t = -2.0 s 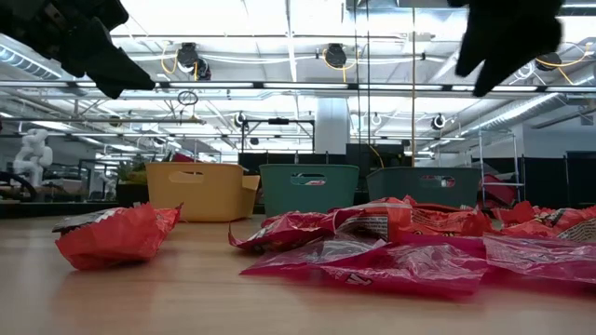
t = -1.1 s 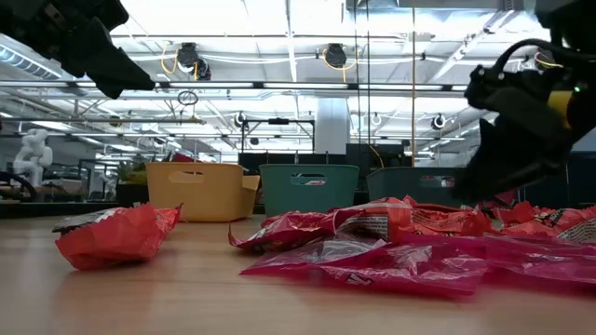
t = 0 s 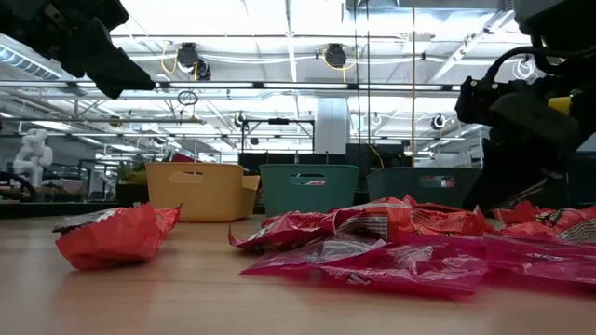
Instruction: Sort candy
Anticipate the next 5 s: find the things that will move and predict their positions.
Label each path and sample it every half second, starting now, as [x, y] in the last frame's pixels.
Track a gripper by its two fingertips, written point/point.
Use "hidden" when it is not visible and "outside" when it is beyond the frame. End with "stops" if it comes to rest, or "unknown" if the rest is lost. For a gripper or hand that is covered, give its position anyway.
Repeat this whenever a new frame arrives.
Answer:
small orange candy wrapper: hidden hidden hidden hidden [435, 191] [402, 104] [406, 146] hidden hidden hidden hidden
robot's right gripper: [461, 217]/[461, 217] [436, 203]/[444, 210] [411, 212]/[439, 225] [420, 233]/[428, 235] [421, 201]/[421, 202] [394, 113]/[395, 113] [399, 151]/[403, 154] [395, 146]/[410, 155] [393, 128]/[408, 141] [433, 114]/[444, 128] [453, 114]/[465, 133]

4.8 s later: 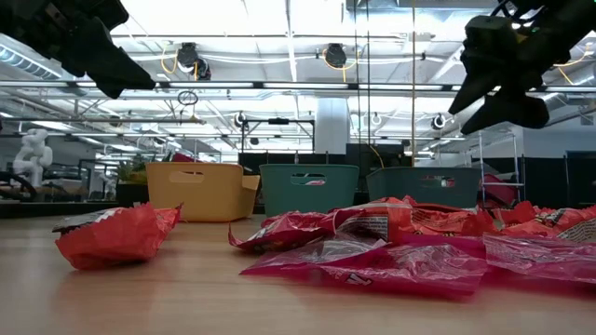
orange candy wrapper: [529, 218] [529, 218] [529, 218] [529, 220] [523, 222] [481, 151] hidden hidden hidden hidden hidden
robot's right gripper: [450, 114]/[461, 132] [456, 117]/[468, 136] [538, 141]/[528, 165] [553, 212]/[523, 220] [527, 252]/[508, 248] [477, 158]/[474, 158] [414, 104]/[415, 104] [403, 161]/[409, 162] [400, 146]/[420, 154] [430, 138]/[457, 144] [499, 94]/[538, 102]

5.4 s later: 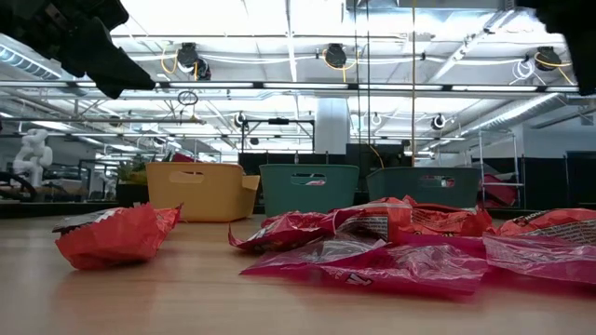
robot's left gripper: [155, 86]/[149, 79] [154, 86]/[149, 79] [155, 86]/[149, 78] [152, 84]/[146, 77] [152, 84]/[145, 77] [158, 87]/[155, 79] [168, 81]/[168, 73] [165, 87]/[166, 76] [157, 109]/[158, 84] [158, 100]/[159, 80] [204, 59]/[216, 35]
robot's right gripper: [590, 97]/outside outside outside [589, 131]/[594, 132] [417, 89]/[419, 90] [398, 140]/[401, 140] [396, 150]/[410, 152] [416, 152]/[433, 154] [421, 109]/[442, 119] [453, 91]/[477, 104] [508, 55]/[527, 76]

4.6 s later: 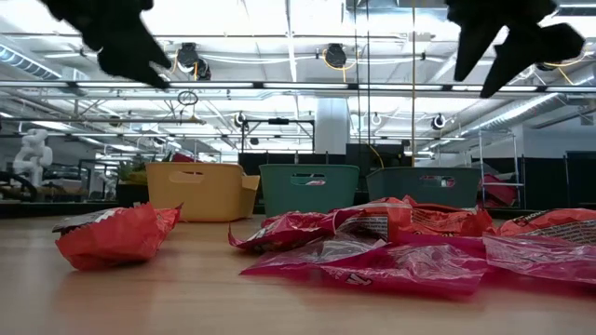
crinkled dark red candy wrapper: [287, 232] [287, 232] [287, 232] [287, 232] [291, 227] [295, 220] [272, 225] [244, 230] [236, 228] stops
robot's left gripper: [167, 89]/[170, 68] [216, 51]/[234, 22] [230, 88]/[310, 37] [260, 171]/[417, 115] [266, 241]/[397, 218] [247, 264]/[369, 251] [257, 246]/[398, 217] [190, 220]/[290, 225] [270, 218]/[388, 192] [259, 257]/[373, 239] [260, 257]/[372, 241]
robot's right gripper: [458, 84]/[482, 98] [531, 48]/[547, 72] outside outside outside outside outside outside stops

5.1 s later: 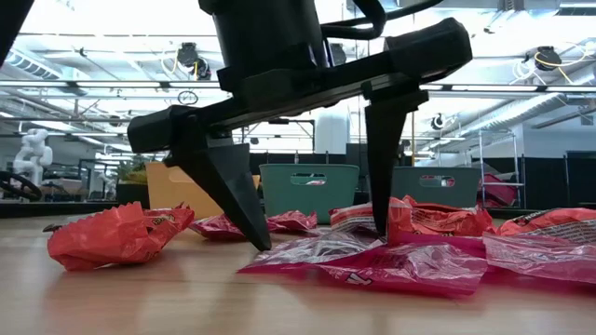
translucent pink candy wrapper: [311, 254] [270, 241] [253, 125] [237, 53] [220, 94] [203, 135] [189, 168] [189, 167] [191, 167] [198, 163] hidden
orange wrapper with white label: [372, 222] [346, 226] stops
robot's left gripper: [258, 258]/[368, 246] [264, 260]/[309, 259] [278, 161]/[293, 158] [247, 67]/[254, 64] [231, 127]/[236, 126] [204, 163]/[208, 163] [196, 178]/[201, 178] [196, 178]/[201, 178] [200, 178]/[205, 178] [210, 176]/[215, 176] [224, 175]/[232, 172]
robot's right gripper: outside outside outside outside outside [523, 46]/[544, 74] [404, 45]/[421, 68] [365, 56]/[384, 75] [364, 69]/[382, 85] [358, 112]/[378, 122] [355, 118]/[376, 129]

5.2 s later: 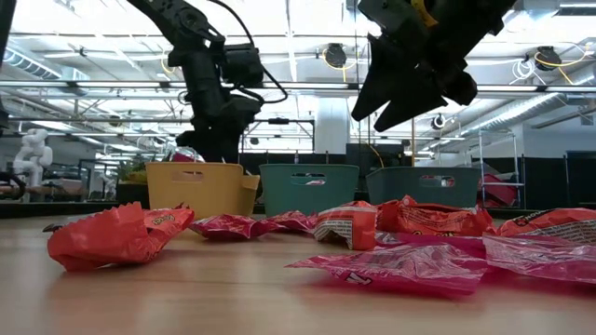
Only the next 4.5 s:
dark red candy wrapper: hidden hidden hidden hidden [356, 91] [326, 109] hidden hidden hidden hidden
robot's left gripper: [221, 176]/[233, 171] [226, 110]/[234, 99] [216, 42]/[212, 23] [212, 21]/outside [219, 13]/outside stops
robot's right gripper: [355, 119]/[376, 129] [344, 154]/[364, 163] [357, 239]/[376, 236] [375, 163]/[376, 164] [342, 83]/[342, 83] [315, 132]/[317, 133] [303, 125]/[319, 133] [296, 60]/[312, 79] [291, 113]/[308, 129] [284, 228]/[318, 228]

